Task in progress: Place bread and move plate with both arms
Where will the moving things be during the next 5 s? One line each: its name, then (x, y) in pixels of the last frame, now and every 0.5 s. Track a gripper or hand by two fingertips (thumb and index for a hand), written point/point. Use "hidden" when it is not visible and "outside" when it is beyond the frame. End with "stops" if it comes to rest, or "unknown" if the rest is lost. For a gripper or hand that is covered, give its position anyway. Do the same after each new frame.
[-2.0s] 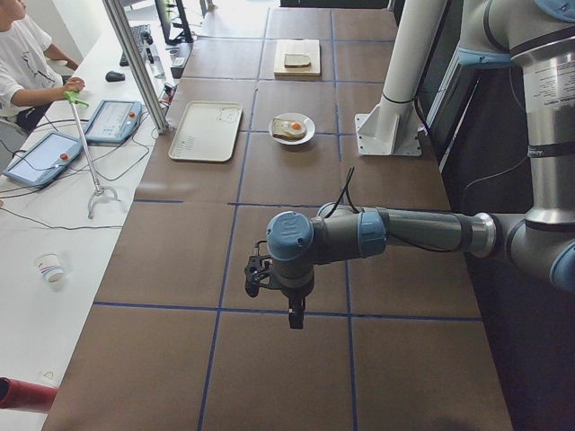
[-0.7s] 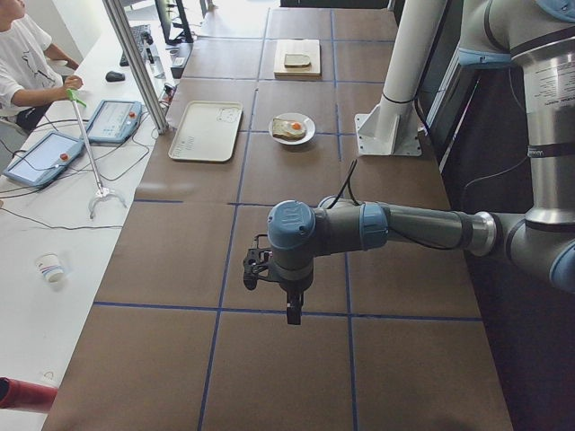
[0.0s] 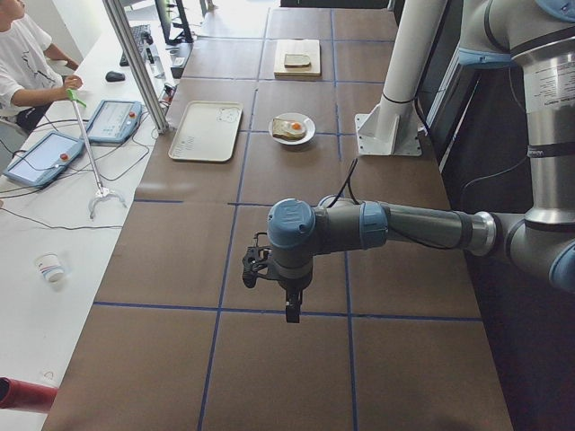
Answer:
plain bread slice: (297, 60) (297, 60) (297, 60) (297, 60) (297, 60) (297, 60) (297, 60) (297, 61) (297, 61) (297, 63) (287, 66)
hand on the right: (73, 69)/(79, 70) (73, 69)/(79, 70) (73, 69)/(79, 70) (73, 69)/(79, 70) (73, 69)/(79, 70) (51, 53)/(53, 54) (19, 28)/(15, 29) (15, 11)/(3, 13) (25, 3)/(7, 4) (29, 7)/(11, 9) (28, 9)/(10, 10)
robot's left gripper: (295, 317)/(298, 282) (294, 315)/(297, 281) (293, 313)/(296, 279) (292, 312)/(296, 278) (291, 311)/(295, 277) (289, 310)/(293, 276) (287, 309)/(292, 275) stops
robot's right gripper: (300, 9)/(298, 2) (298, 11)/(297, 5) (294, 27)/(293, 22) (295, 47)/(294, 41) (294, 53)/(295, 47) (293, 57)/(294, 53) (294, 61)/(295, 57) (295, 62)/(296, 59) (296, 61)/(297, 60) (297, 59)/(297, 59) (284, 60)/(284, 60)

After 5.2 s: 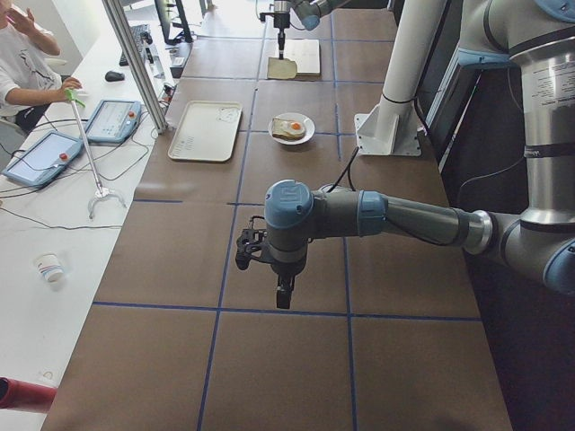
plain bread slice: (282, 68) (282, 90) (283, 109) (286, 116) (289, 123) stops
hand on the right: (28, 9)/(10, 10) (25, 9)/(8, 12) (22, 9)/(6, 13) (22, 10)/(5, 13) (22, 11)/(5, 13) (23, 10)/(5, 13) (21, 12)/(4, 14) (17, 16)/(2, 17) (15, 18)/(2, 20) (12, 21)/(1, 23) (7, 22)/(0, 25)
robot's left gripper: (286, 303)/(291, 270) (287, 296)/(292, 263) (287, 296)/(292, 262) (287, 295)/(292, 262) (286, 295)/(291, 261) (285, 294)/(291, 261) (285, 293)/(291, 260) (286, 292)/(292, 259) stops
robot's right gripper: (281, 64)/(281, 64) (281, 86)/(281, 86) (282, 103)/(282, 103) (288, 113)/(288, 113) (290, 118)/(290, 118) (290, 118)/(290, 118) (289, 119)/(288, 119) (288, 119)/(288, 119) (287, 119)/(287, 119) (286, 120)/(286, 119) (285, 113)/(283, 111)

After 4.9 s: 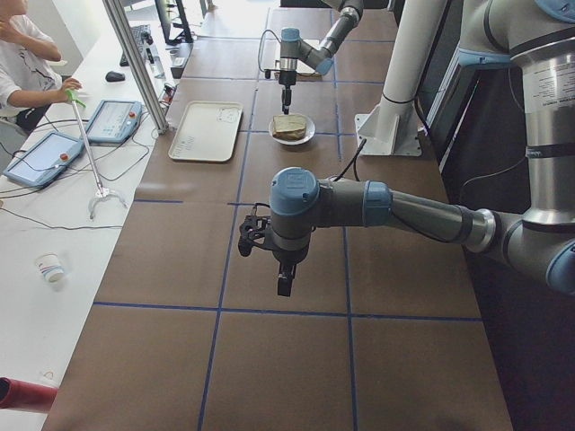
robot's left gripper: (286, 290)/(291, 257) (279, 258)/(284, 227) (282, 199)/(284, 173) (288, 163)/(288, 142) (293, 150)/(289, 129) (293, 146)/(288, 126) (293, 149)/(288, 129) (294, 147)/(289, 132) (295, 147)/(291, 136) (297, 146)/(293, 135) (296, 143)/(295, 137)
robot's right gripper: (286, 116)/(284, 114) (284, 91)/(284, 89) (283, 64)/(285, 61) (282, 56)/(286, 52) stops

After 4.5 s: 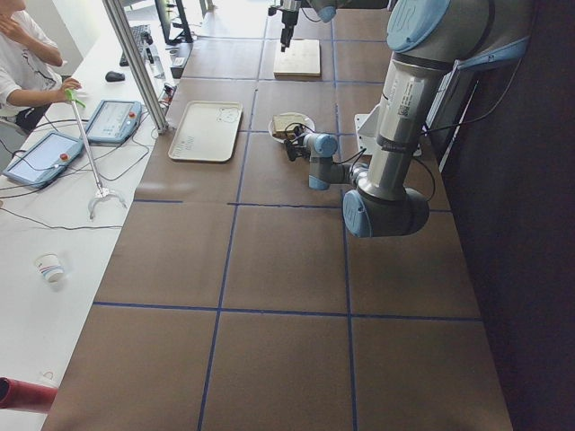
plain bread slice: (288, 123) (287, 121) (280, 118) (257, 109) (234, 105) (216, 114) (201, 121) stops
white round plate: (291, 127) (291, 126) (284, 123) (261, 114) (239, 109) (220, 119) (205, 127) stops
bread slice with fried egg: (288, 127) (288, 126) (281, 123) (258, 114) (235, 110) (217, 119) (202, 127) stops
hand on the right: (8, 19)/(1, 19) (10, 22)/(2, 22) (17, 26)/(11, 26) (39, 31)/(40, 33) (59, 35)/(65, 38) (67, 34)/(72, 38) (72, 33)/(77, 36) (70, 28)/(74, 32) (70, 38)/(75, 41) (72, 63)/(78, 64) (73, 69)/(79, 70)
robot's left gripper: (297, 146)/(294, 135) (296, 143)/(295, 137) (296, 138)/(296, 136) (282, 126)/(281, 125) (245, 120)/(245, 119) (224, 127)/(224, 126) (218, 137)/(218, 136) (220, 141)/(215, 134) (216, 143)/(210, 133) (213, 152)/(208, 139) (218, 186)/(219, 169)
robot's right gripper: (283, 56)/(287, 52) (283, 56)/(287, 52) (283, 56)/(287, 52) (284, 54)/(288, 50) (287, 50)/(291, 46) (289, 48)/(294, 44) (290, 47)/(294, 43) (290, 47)/(294, 43) (290, 47)/(295, 43) (289, 44)/(294, 39) (289, 30)/(292, 24)

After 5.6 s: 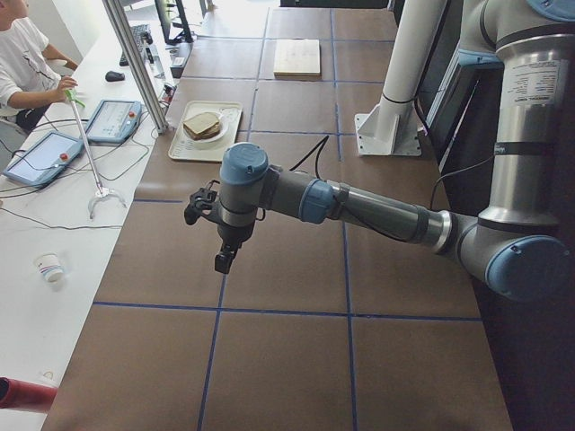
hand on the left: (71, 87)/(76, 84) (71, 87)/(76, 84) (71, 87)/(76, 84) (71, 87)/(76, 84) (68, 87)/(73, 89) (64, 88)/(70, 95) (62, 88)/(68, 98) (63, 88)/(68, 97) (63, 88)/(68, 97) (63, 86)/(67, 95) (41, 55)/(41, 57)
robot's left gripper: (225, 270)/(235, 248) (255, 305)/(266, 274) (265, 312)/(272, 279) (269, 316)/(277, 283) (273, 322)/(281, 289) (279, 325)/(284, 291) (280, 324)/(285, 290) stops

